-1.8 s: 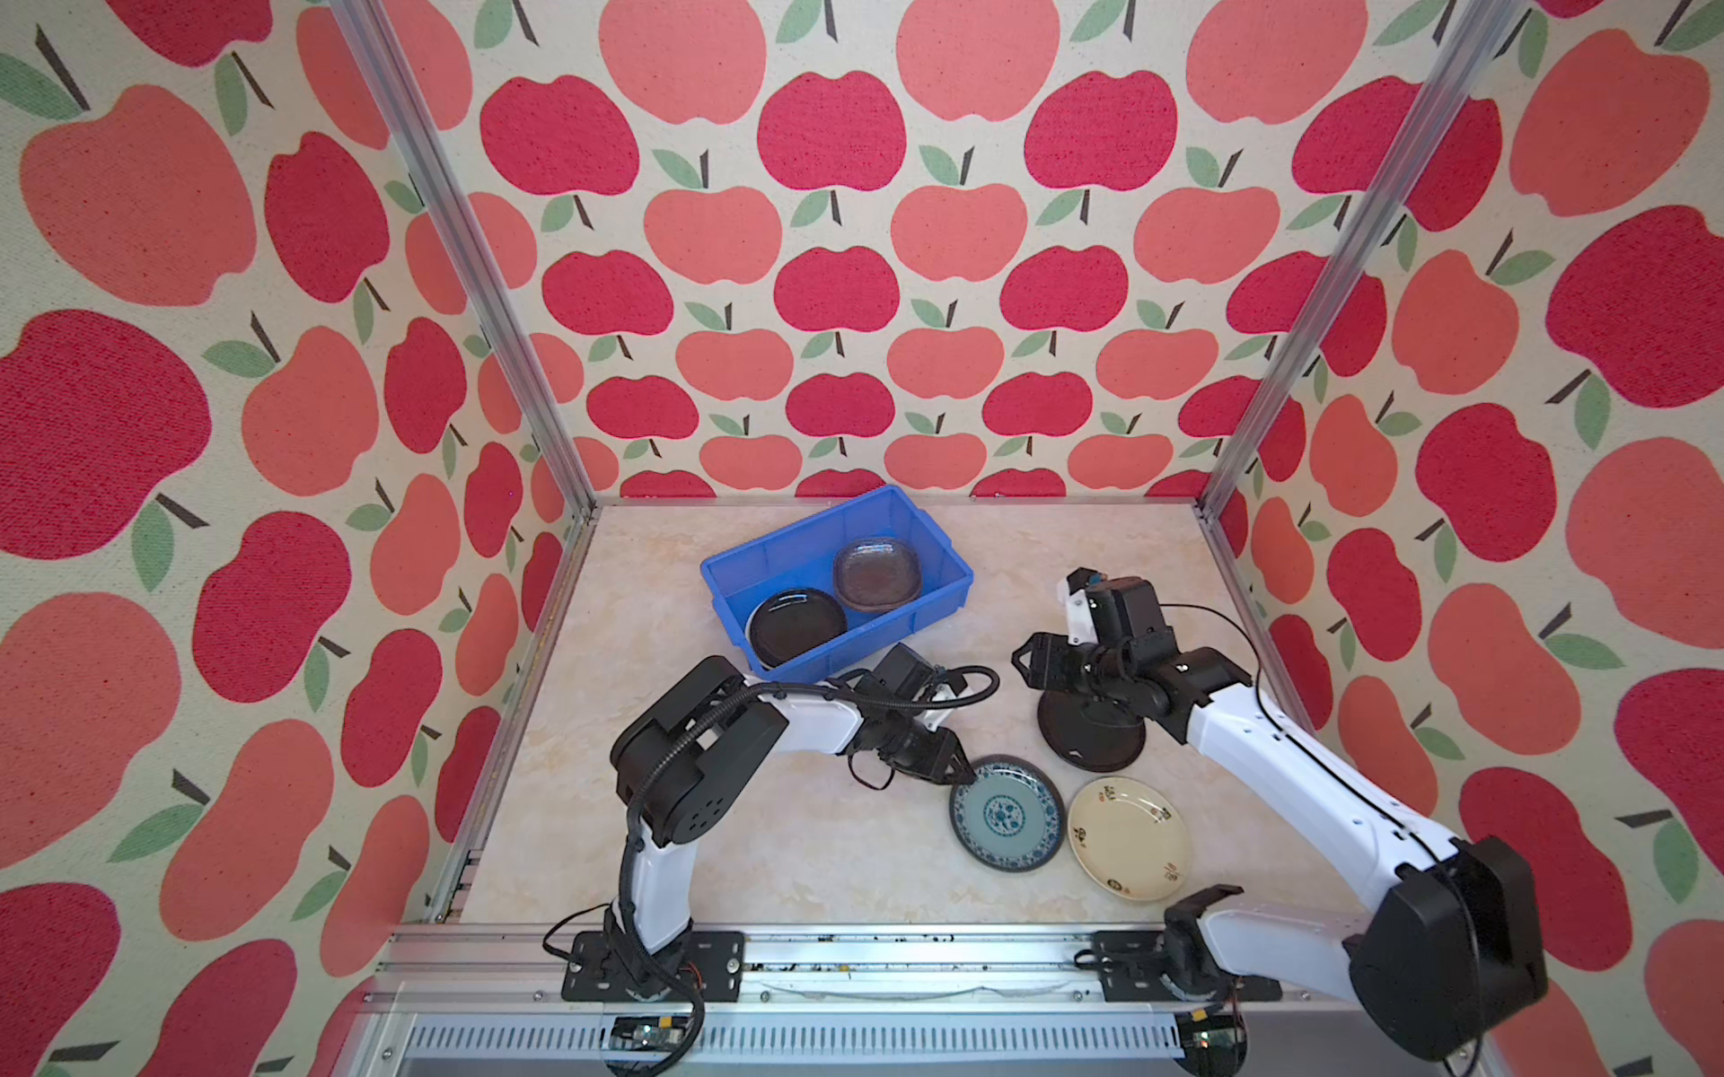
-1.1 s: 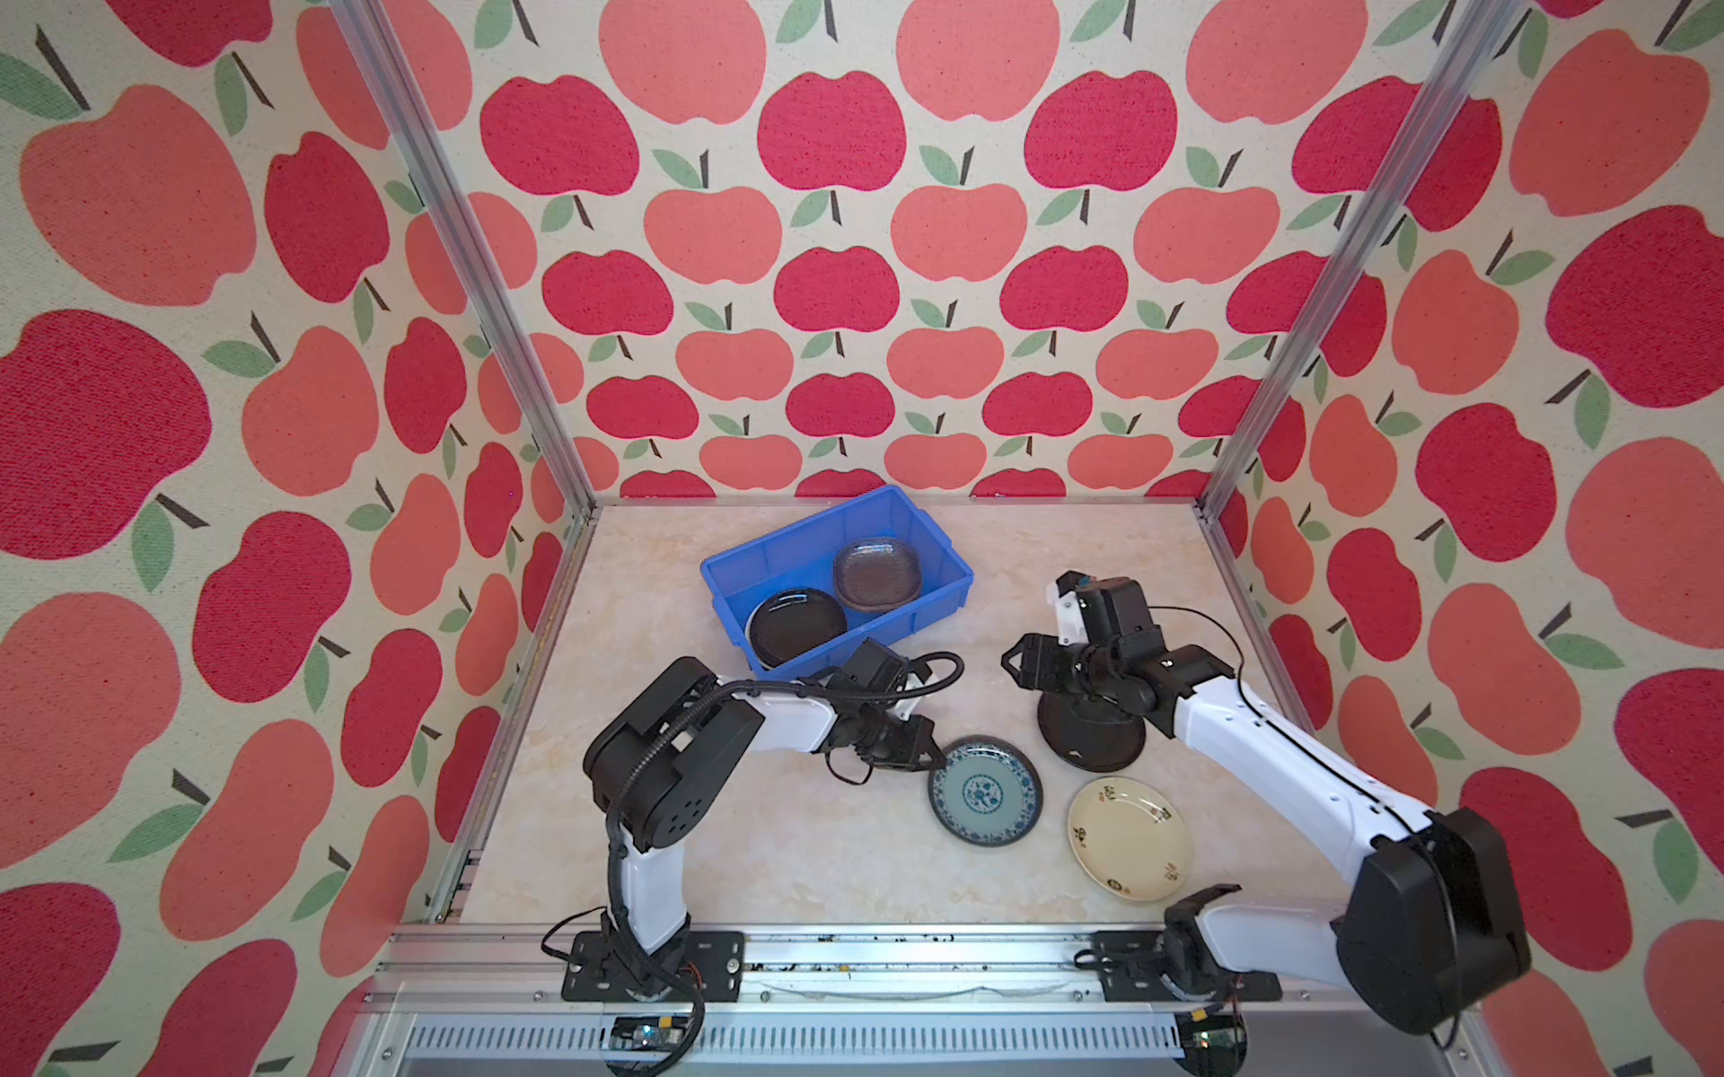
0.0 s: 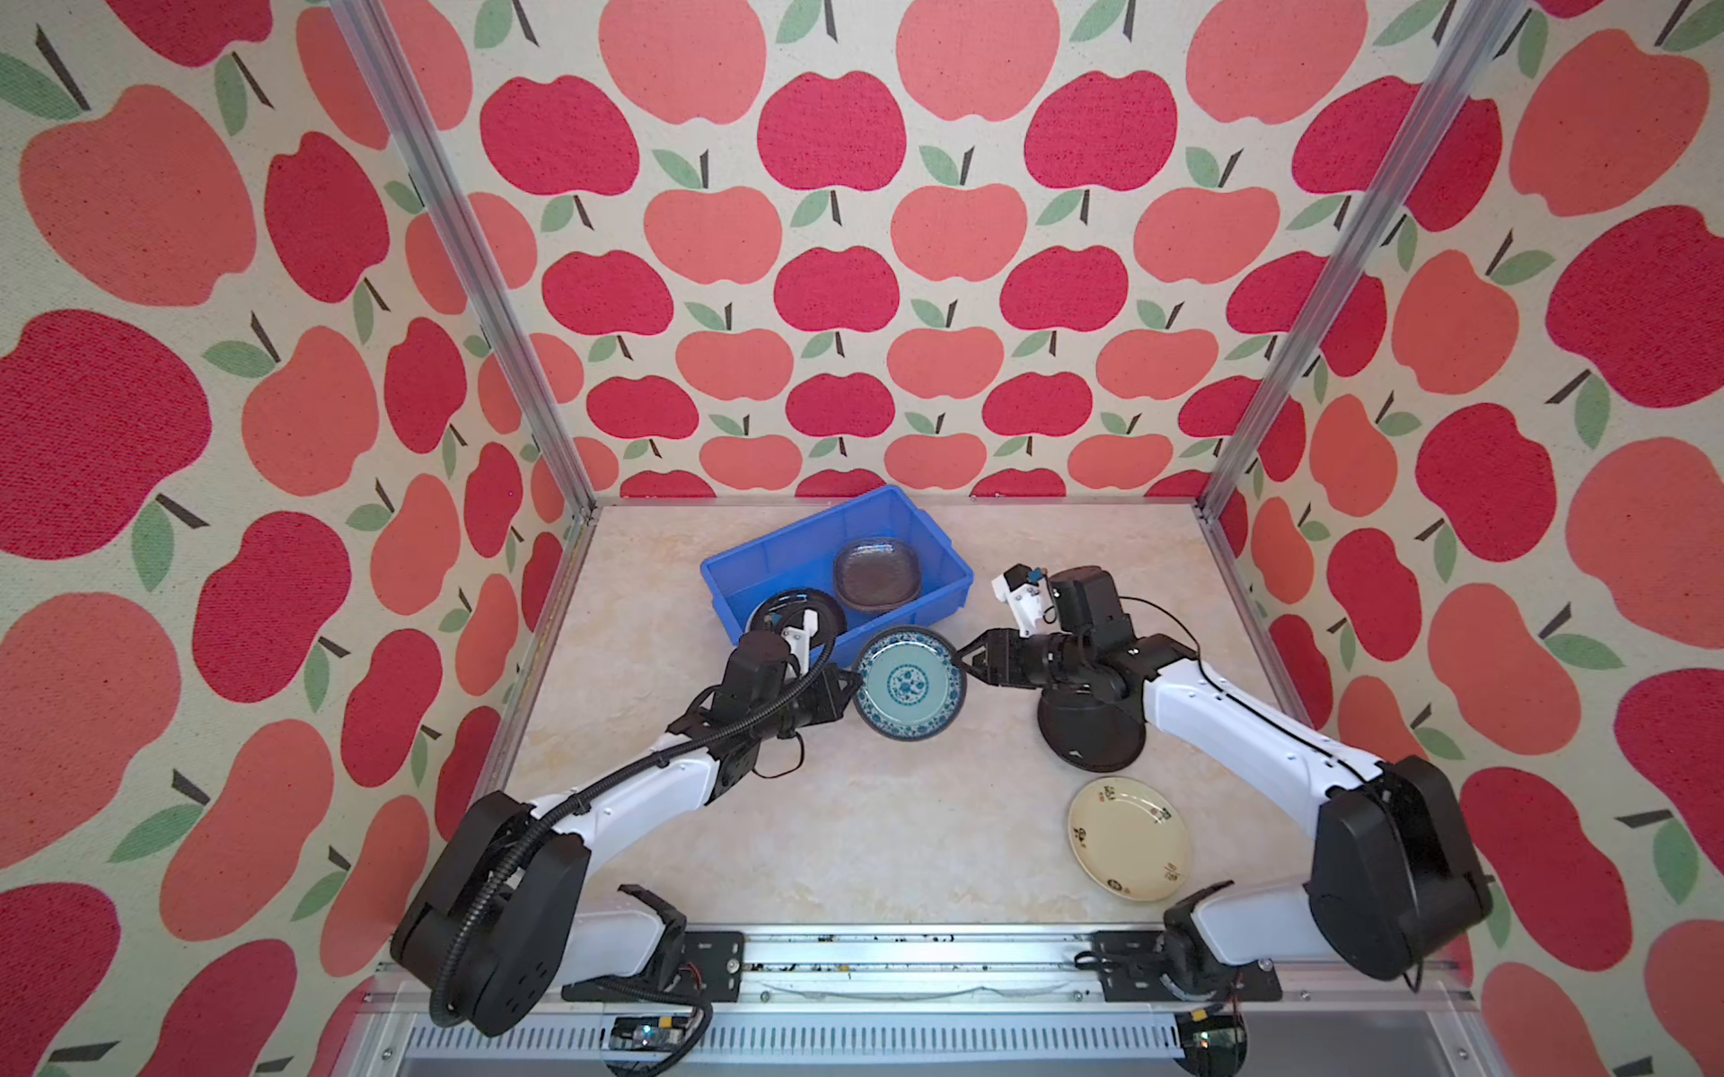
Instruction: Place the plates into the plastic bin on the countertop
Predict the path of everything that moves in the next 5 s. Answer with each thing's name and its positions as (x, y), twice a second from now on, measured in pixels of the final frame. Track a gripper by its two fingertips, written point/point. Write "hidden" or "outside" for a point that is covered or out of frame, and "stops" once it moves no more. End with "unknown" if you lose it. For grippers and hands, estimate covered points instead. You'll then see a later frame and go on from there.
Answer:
teal patterned plate: (908, 684) (893, 664) (832, 549) (814, 582) (800, 606) (800, 619) (803, 622) (804, 624) (803, 625) (805, 625) (821, 615)
left gripper: (862, 684)/(857, 695) (859, 664)/(854, 677) (770, 649)/(776, 679) (768, 646)/(776, 679) (773, 646)/(779, 679) (776, 644)/(779, 676) (781, 644)/(786, 676) (788, 640)/(792, 672) (793, 639)/(795, 671) (797, 643)/(797, 676) (885, 621)/(873, 658)
right gripper: (959, 649)/(970, 673) (929, 656)/(934, 671) (867, 544)/(870, 555) (846, 568)/(849, 579) (830, 590)/(832, 600) (824, 603)/(830, 614) (827, 598)/(835, 609) (832, 592)/(844, 605) (834, 592)/(848, 606) (827, 605)/(843, 618) (900, 553)/(916, 571)

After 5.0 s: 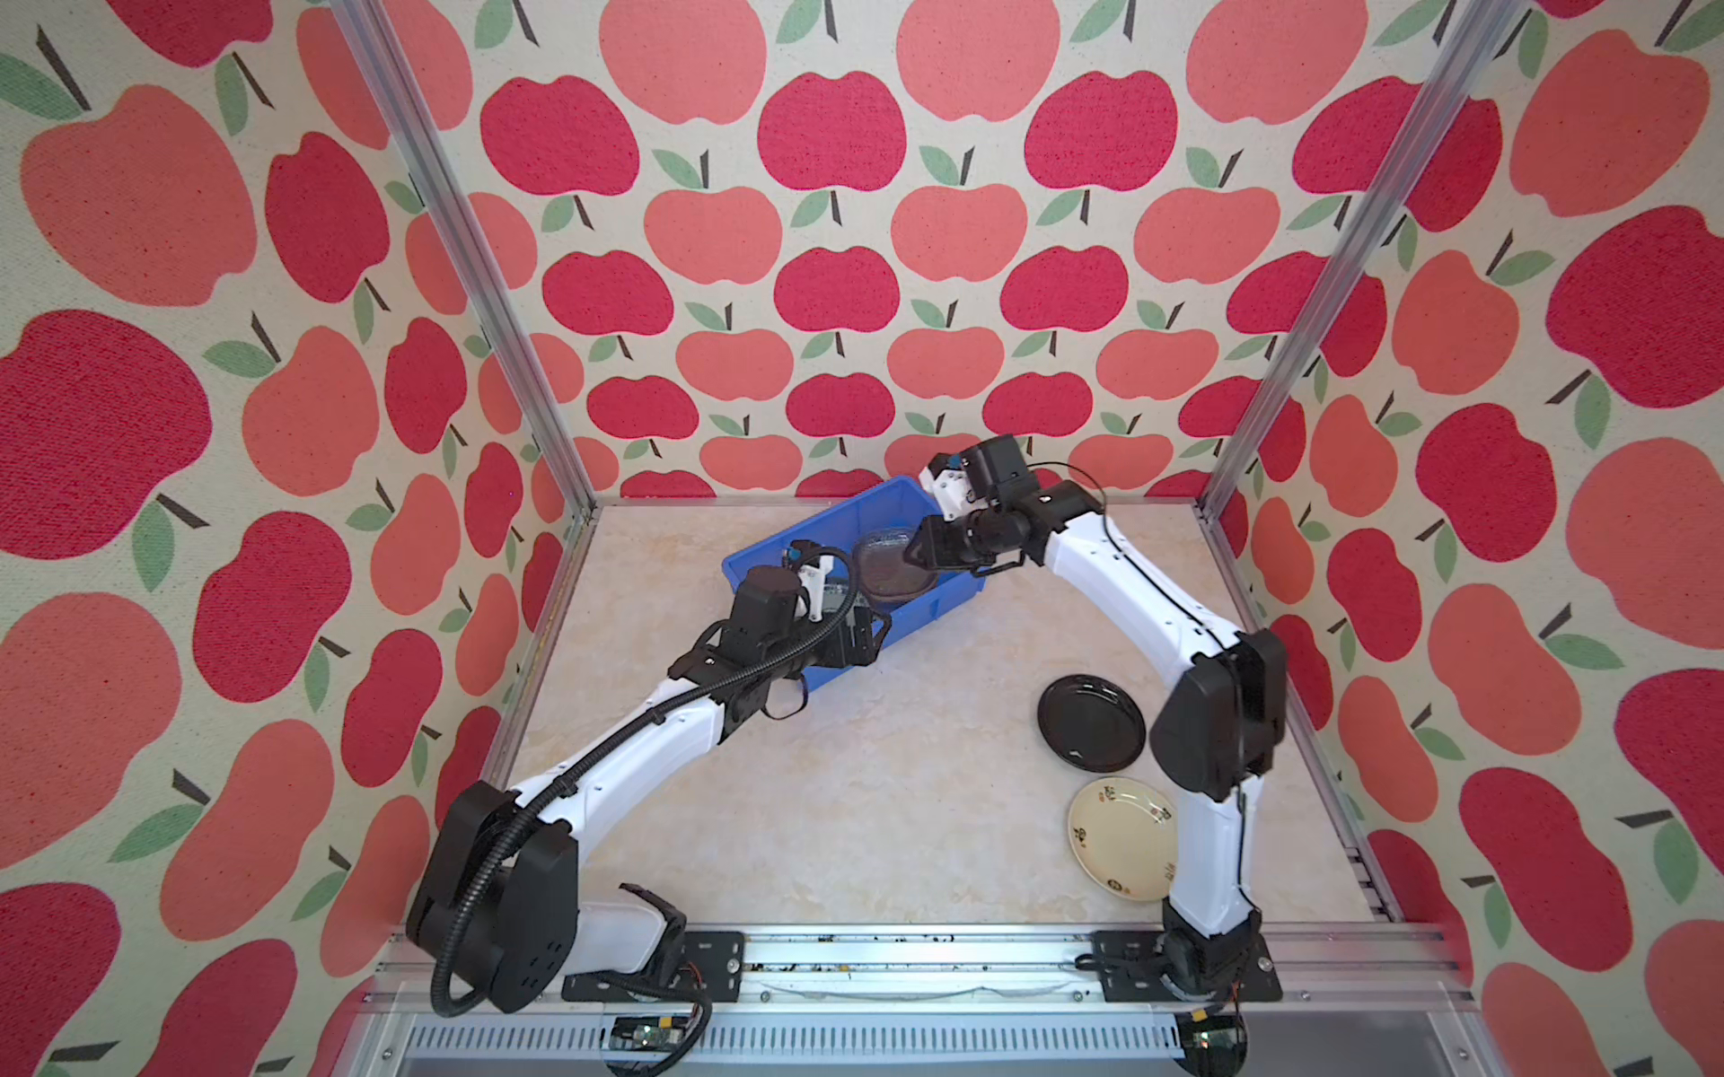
black plate: (1091, 722) (1091, 722) (1091, 722) (1091, 722) (1091, 722) (1093, 725) (1054, 669) (977, 590) (915, 562) (882, 560) (859, 549)
left gripper: (892, 619)/(878, 657) (986, 662)/(967, 697) (1019, 675)/(1009, 704) (1042, 682)/(1037, 709) (1050, 685)/(1045, 708) (1053, 690)/(1048, 705) (1012, 643)/(1007, 657) (932, 580)/(928, 591) (868, 560)/(866, 572) (830, 560)/(830, 576) (788, 551)/(796, 570)
right gripper: (905, 549)/(921, 568) (1059, 649)/(1075, 673) (1092, 658)/(1110, 685) (1110, 661)/(1129, 691) (1110, 661)/(1129, 691) (1107, 662)/(1127, 692) (1115, 608)/(1135, 642) (1045, 564)/(1064, 593) (977, 537)/(993, 563) (935, 530)/(944, 549) (897, 528)/(902, 542)

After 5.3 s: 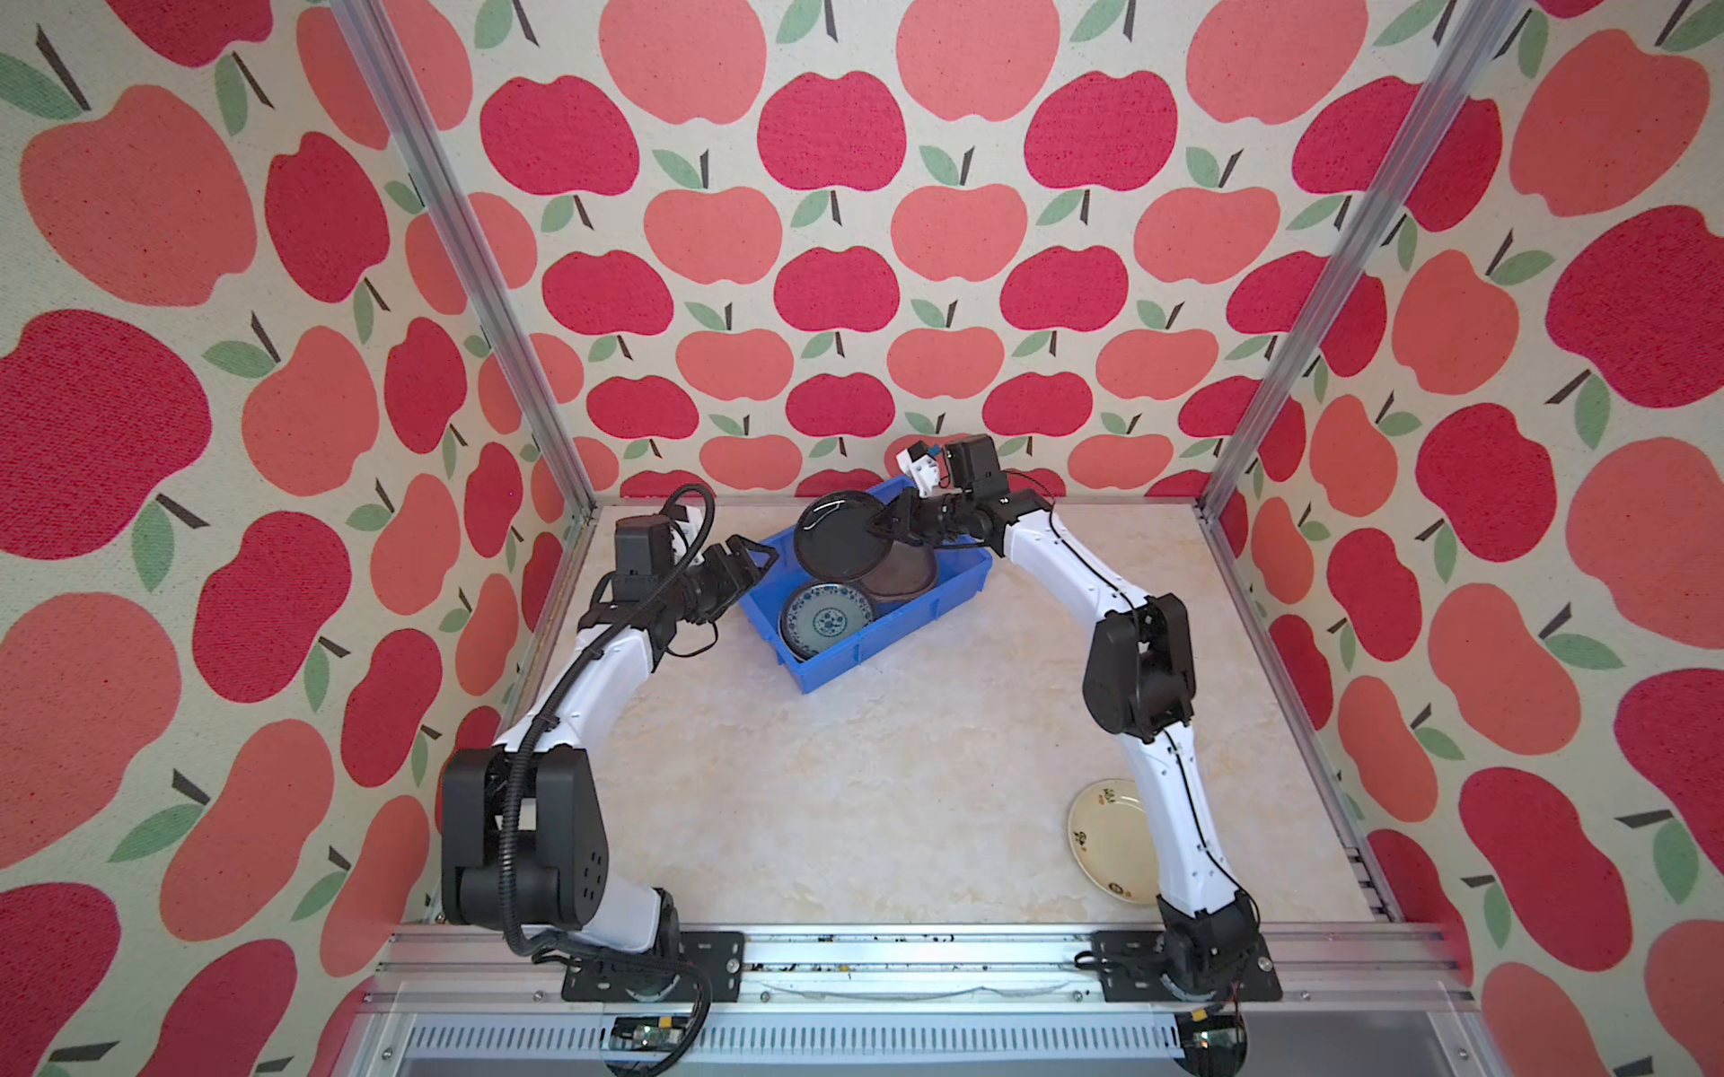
black plate: (843, 536) (838, 576) (827, 606) stops
left gripper: (757, 541)/(773, 560) (754, 552)/(770, 571) (757, 557)/(773, 574) (760, 557)/(774, 576) (766, 557)/(781, 574) (771, 560)/(786, 576) (781, 566)/(796, 584) (882, 592)/(874, 619) (970, 643)/(953, 673) (1012, 699)/(1001, 727) (1053, 756)/(1049, 781)
right gripper: (878, 520)/(884, 533) (870, 555)/(875, 565) (854, 579)/(862, 590) (857, 581)/(865, 592) (861, 569)/(876, 587) (864, 569)/(881, 586) (860, 575)/(877, 591) (932, 552)/(945, 575) (1008, 563)/(1020, 592) (1053, 608)/(1067, 640) (1098, 653)/(1114, 688)

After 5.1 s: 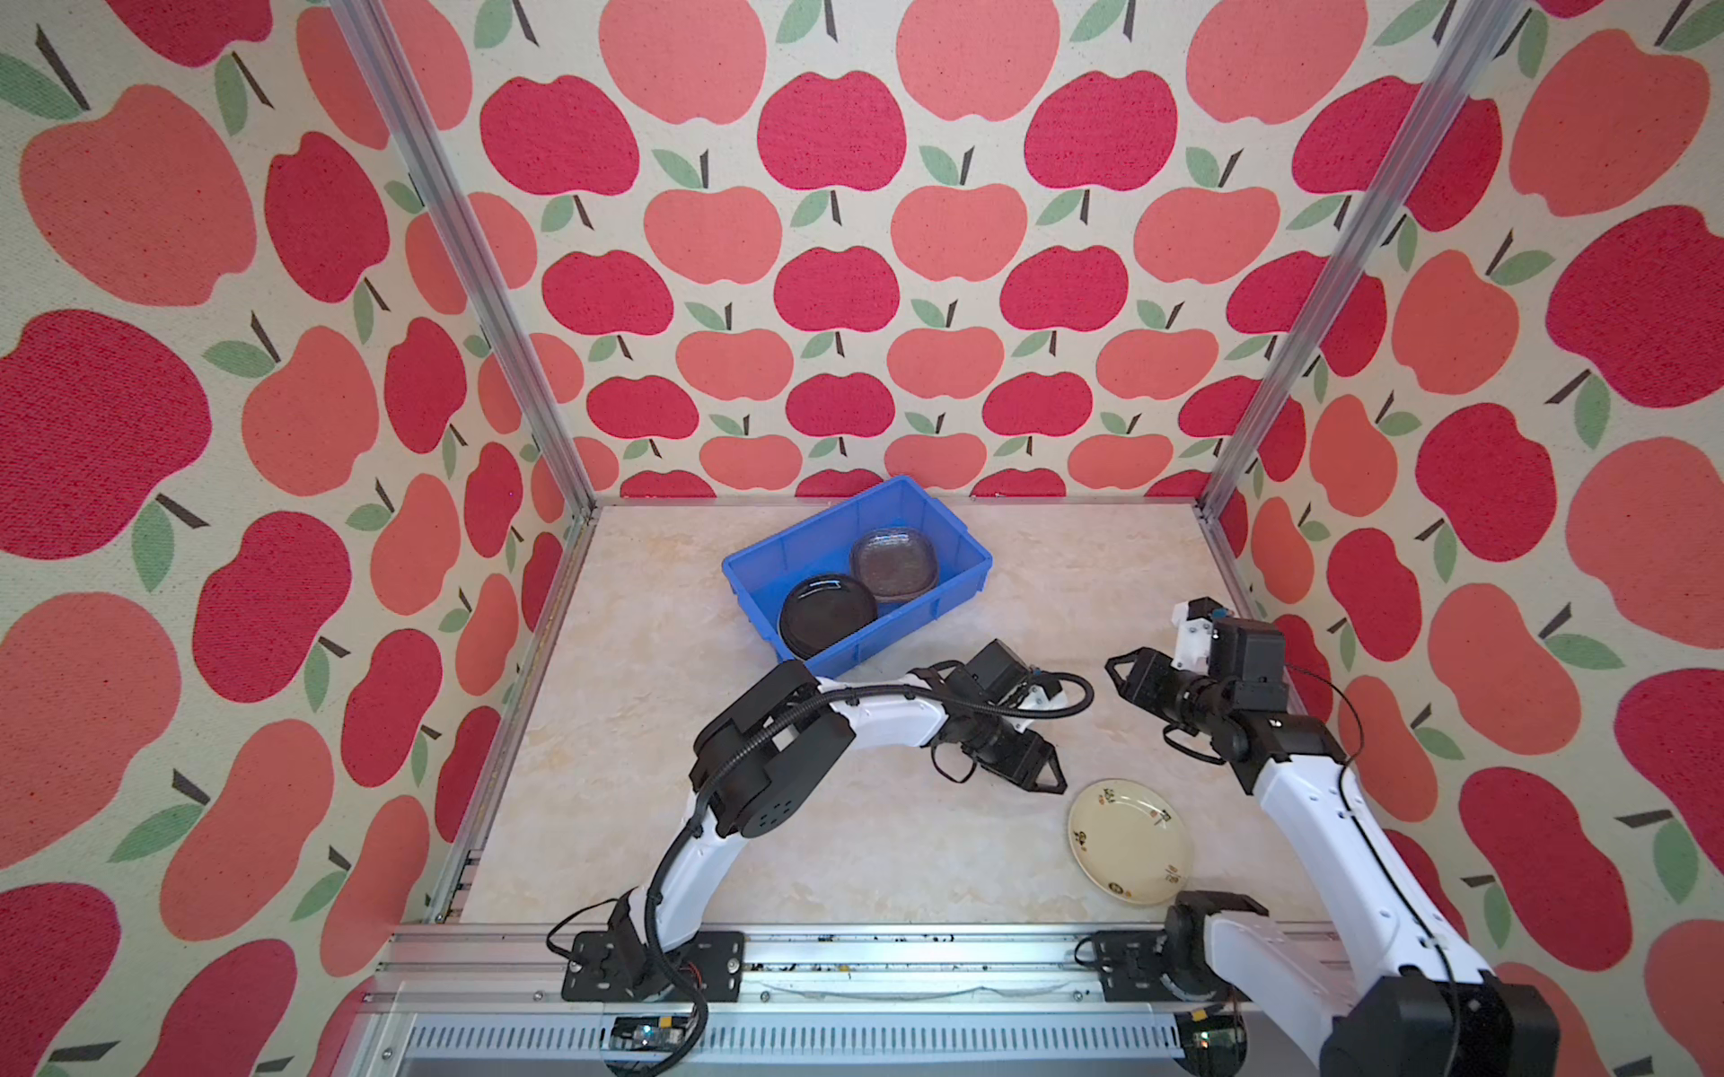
cream floral plate: (1129, 840) (1129, 840) (1129, 840) (1124, 843) (1077, 792) (999, 603) (959, 581) (925, 563) (902, 546) (876, 546) (843, 575)
left gripper: (1061, 767)/(1059, 792) (1079, 780)/(1076, 802) (1094, 794)/(1089, 812) (1088, 800)/(1081, 813) (1040, 759)/(1032, 770) (954, 592)/(948, 606) (915, 581)/(912, 592) (884, 568)/(881, 579) (858, 559)/(854, 576) (804, 547)/(805, 569) (748, 538)/(759, 560)
right gripper: (1107, 662)/(1123, 697) (1144, 661)/(1155, 699) (1166, 663)/(1174, 704) (1155, 665)/(1166, 704) (1145, 638)/(1158, 676) (1083, 552)/(1104, 587) (993, 559)/(1012, 582) (967, 538)/(983, 560) (934, 525)/(945, 541) (896, 528)/(903, 539) (860, 553)/(866, 563)

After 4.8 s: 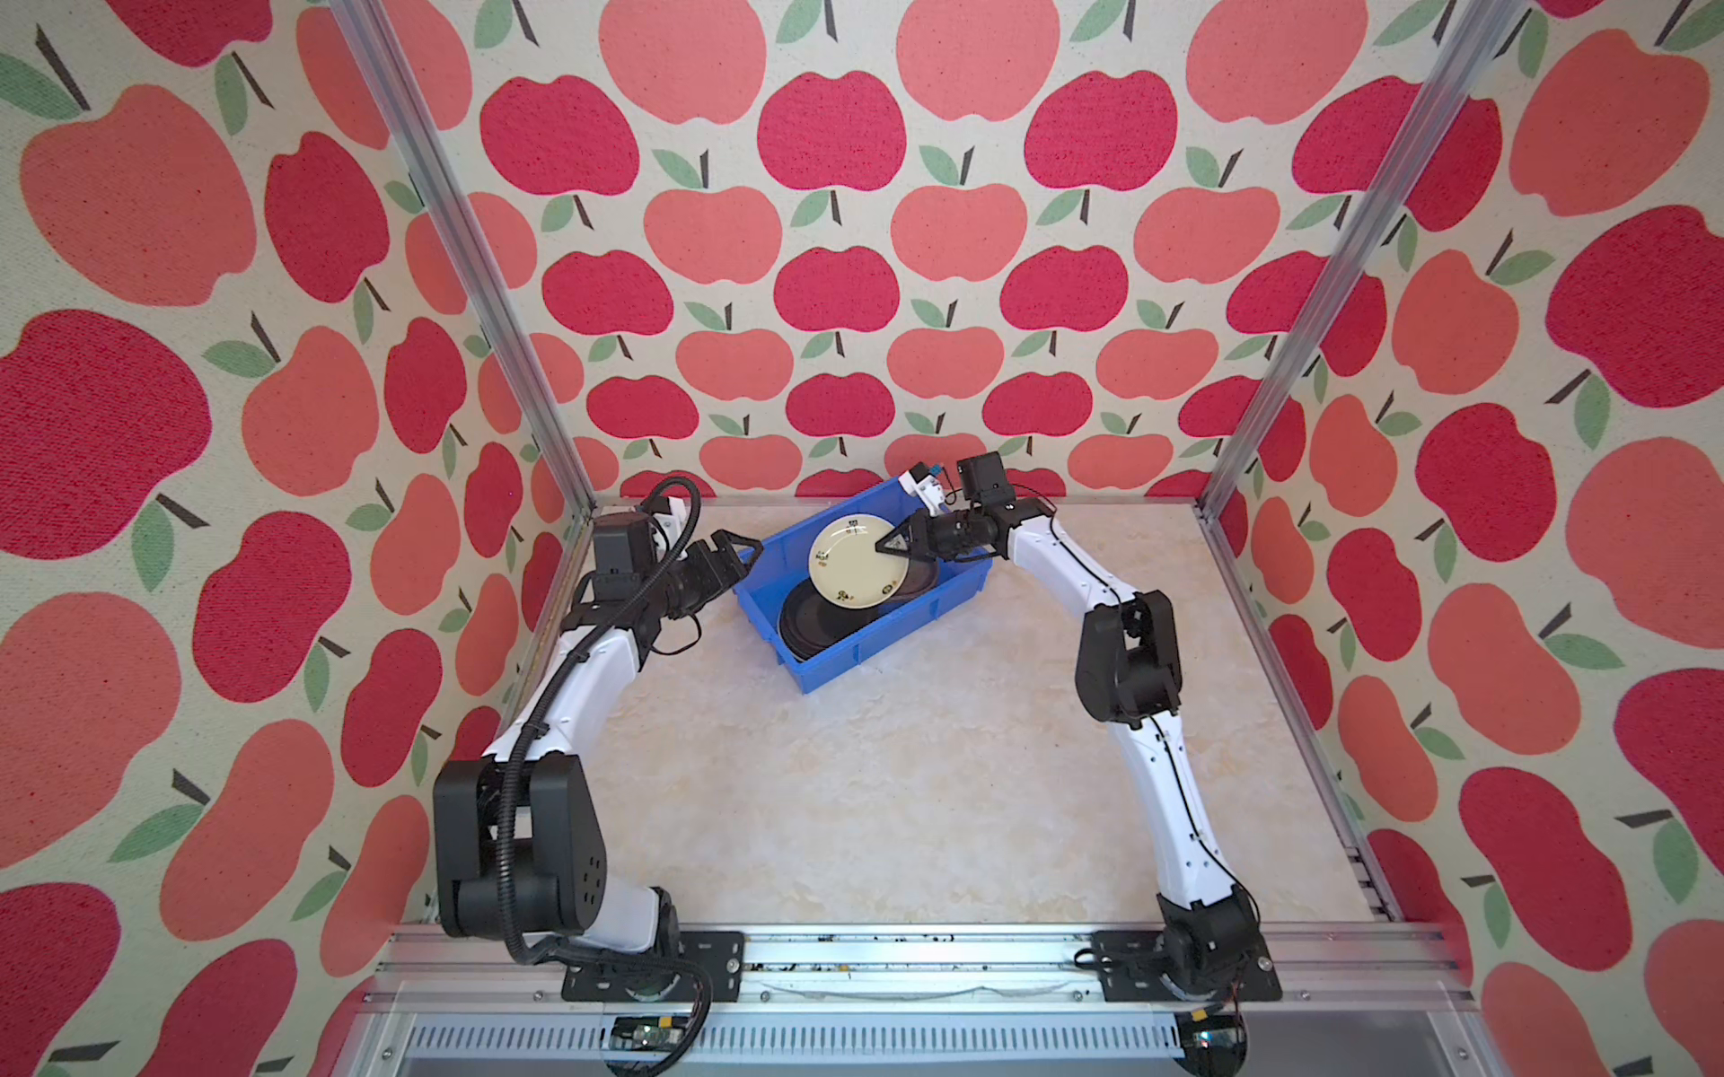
cream floral plate: (857, 560) (825, 596) (830, 606) (835, 606) (830, 611) stops
left gripper: (746, 536)/(757, 557) (751, 541)/(762, 563) (753, 544)/(763, 566) (768, 547)/(779, 568) (777, 549)/(791, 571) (781, 552)/(792, 571) (781, 552)/(794, 574) (773, 580)/(783, 606) (731, 641)/(745, 659) (676, 668)/(704, 665) (668, 642)/(698, 637)
right gripper: (875, 541)/(881, 552) (841, 569)/(846, 580) (843, 582)/(849, 593) (844, 584)/(852, 595) (850, 577)/(863, 593) (856, 583)/(869, 597) (857, 584)/(871, 598) (917, 577)/(932, 602) (1004, 604)/(1014, 644) (1059, 634)/(1062, 677) (1091, 662)/(1091, 703)

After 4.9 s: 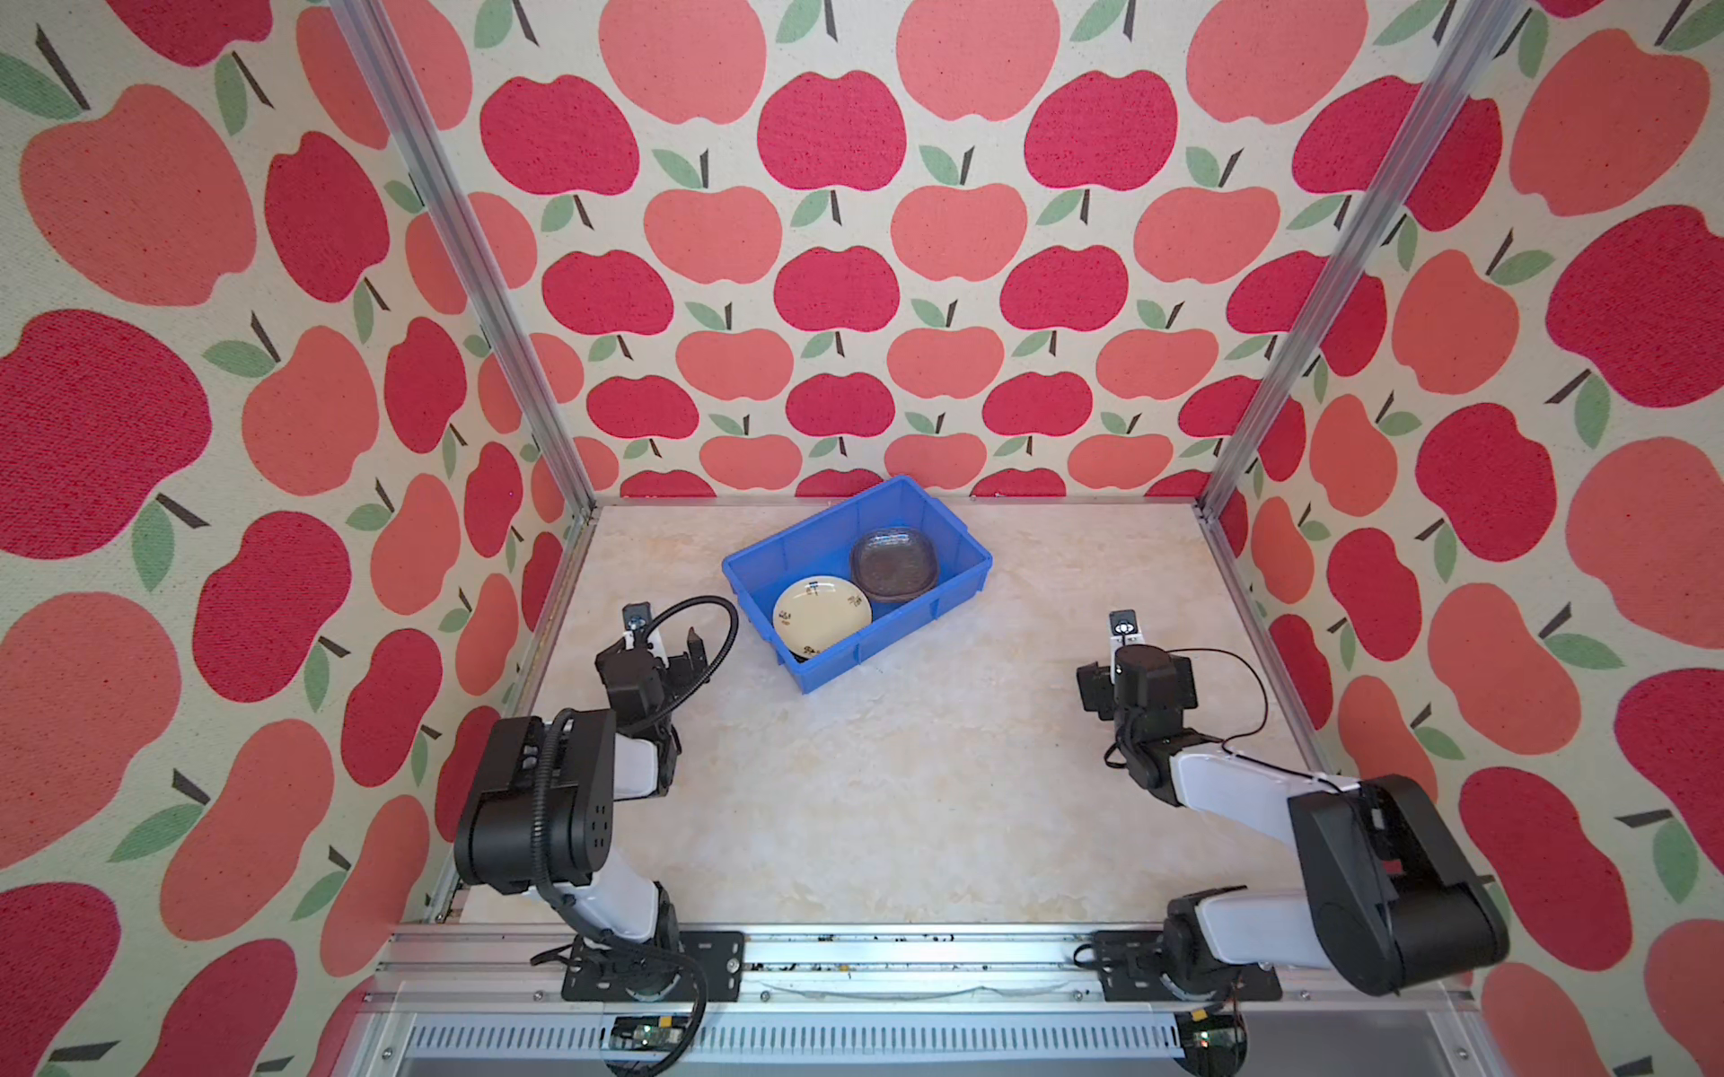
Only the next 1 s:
right gripper: (1083, 668)/(1086, 708) (1112, 646)/(1107, 689) (1105, 638)/(1099, 681)

